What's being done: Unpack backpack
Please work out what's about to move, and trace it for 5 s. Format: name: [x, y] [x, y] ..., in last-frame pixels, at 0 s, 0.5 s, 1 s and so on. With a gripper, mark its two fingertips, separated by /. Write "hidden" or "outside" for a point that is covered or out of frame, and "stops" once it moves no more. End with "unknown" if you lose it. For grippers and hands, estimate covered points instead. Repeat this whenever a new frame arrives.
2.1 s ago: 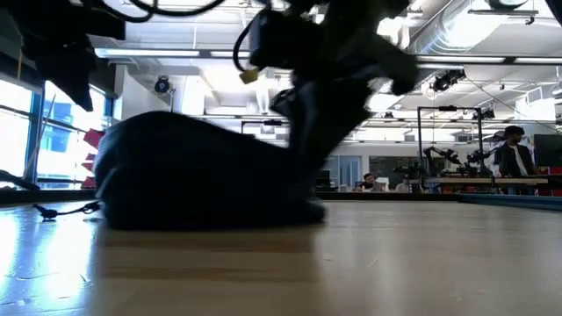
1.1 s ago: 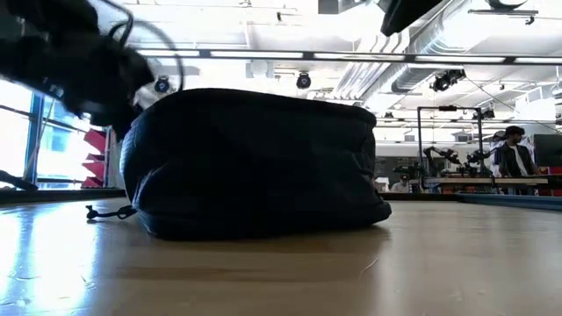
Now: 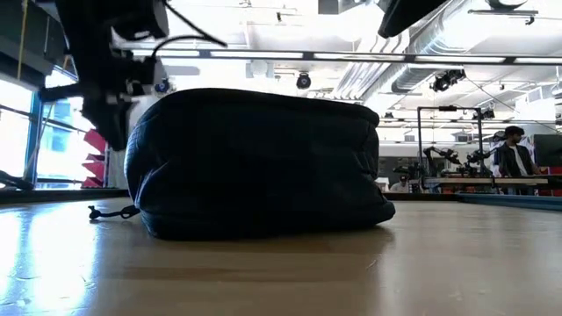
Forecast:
dark zippered fabric bag: [256, 165] [256, 165] [260, 162] [279, 151] [288, 140] [281, 140] [276, 143] [240, 155] [180, 161] [185, 162] [216, 162]
robot's left gripper: [124, 146]/[122, 147] [172, 149]/[164, 161] [208, 80]/[208, 84] outside outside outside [226, 89]/[222, 92] [197, 70]/[197, 71] outside [3, 77]/outside [86, 123]/[73, 129]
robot's right gripper: [386, 36]/[381, 37] [384, 44]/[379, 44] [384, 37]/[379, 37] [394, 40]/[389, 40] [403, 47]/[400, 46] [415, 36]/[409, 33] outside [396, 163]/[387, 153] [419, 100]/[416, 101] outside outside

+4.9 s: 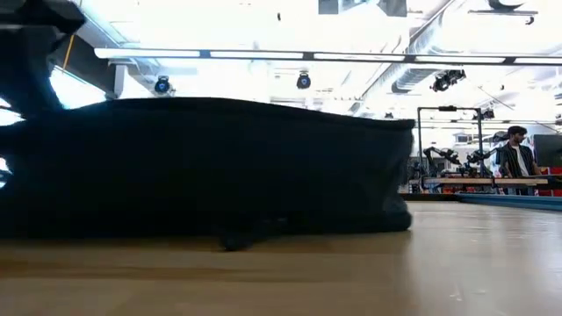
dark zippered fabric bag: [206, 169] [255, 136] [255, 132] [248, 161] [243, 162] [260, 155] [272, 151] [253, 159] [260, 156] [284, 146] [307, 136]
robot's left gripper: [67, 136]/[29, 153] [187, 37]/[187, 37] [190, 24]/[190, 24] [129, 133]/[129, 133] [35, 103]/[35, 104] outside [321, 14]/[322, 3] [186, 32]/[184, 32] [150, 45]/[136, 56] outside outside
robot's right gripper: outside outside [152, 14]/[165, 17] [194, 37]/[194, 37] [409, 97]/[409, 97] outside outside [491, 74]/[491, 74] outside outside outside

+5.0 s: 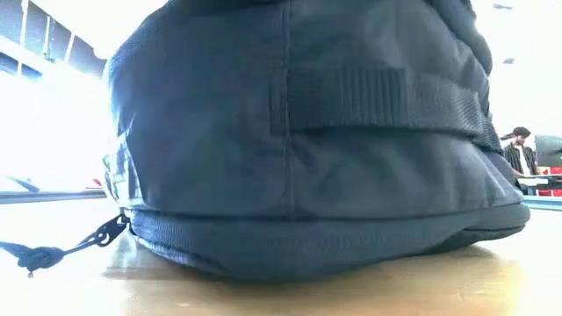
dark zippered fabric bag: [307, 136] [289, 138] [270, 139] [260, 140] [244, 146] [198, 154] [193, 145] [193, 145] [189, 167] [193, 171] [193, 171]
robot's left gripper: outside [106, 60]/[106, 60] outside [194, 9]/outside [182, 24]/[181, 24] [37, 80]/[37, 80] outside outside [261, 72]/[254, 67] [203, 31]/[177, 22] [215, 32]/[193, 23]
robot's right gripper: outside [471, 113]/[471, 113] outside outside [341, 25]/[341, 25] [497, 160]/[496, 160] outside [321, 17]/[300, 62] [347, 38]/[345, 40] [390, 71]/[389, 71] [292, 85]/[289, 100]

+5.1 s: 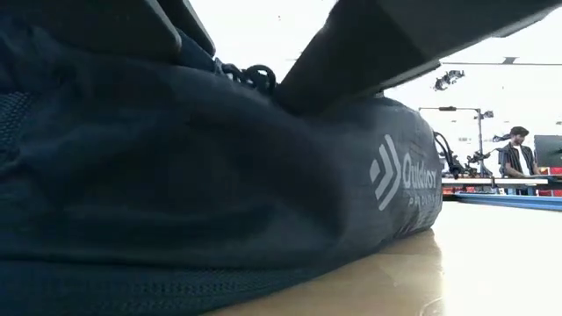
dark zippered fabric bag: [193, 171] [193, 176] [183, 176] [173, 176] [141, 174] [124, 166] [126, 163] stops
robot's left gripper: [214, 32]/[192, 23] [174, 75]/[166, 76] outside outside outside outside outside outside outside outside [116, 22]/[112, 15]
robot's right gripper: [289, 110]/[287, 120] [355, 92]/[354, 92] [454, 138]/[454, 138] [435, 119]/[435, 116] [305, 174]/[312, 158] [271, 169]/[281, 160] [270, 55]/[278, 52] [427, 12]/[420, 14] [495, 114]/[494, 116] [457, 54]/[457, 54] [451, 66]/[451, 66]

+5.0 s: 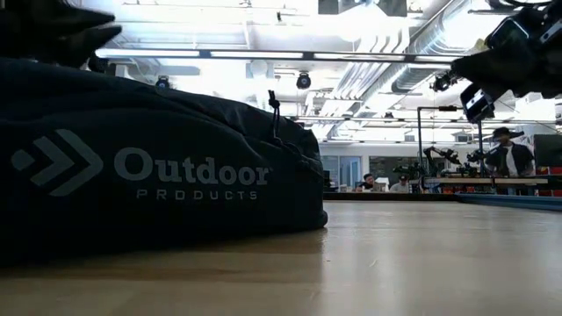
robot's left gripper: [116, 22]/[112, 15] [124, 19]/[123, 19] [126, 70]/[125, 70] stops
robot's right gripper: [451, 66]/[451, 66] [448, 61]/[448, 61] [442, 77]/[442, 77] [441, 77]/[441, 77] [435, 85]/[435, 85] stops

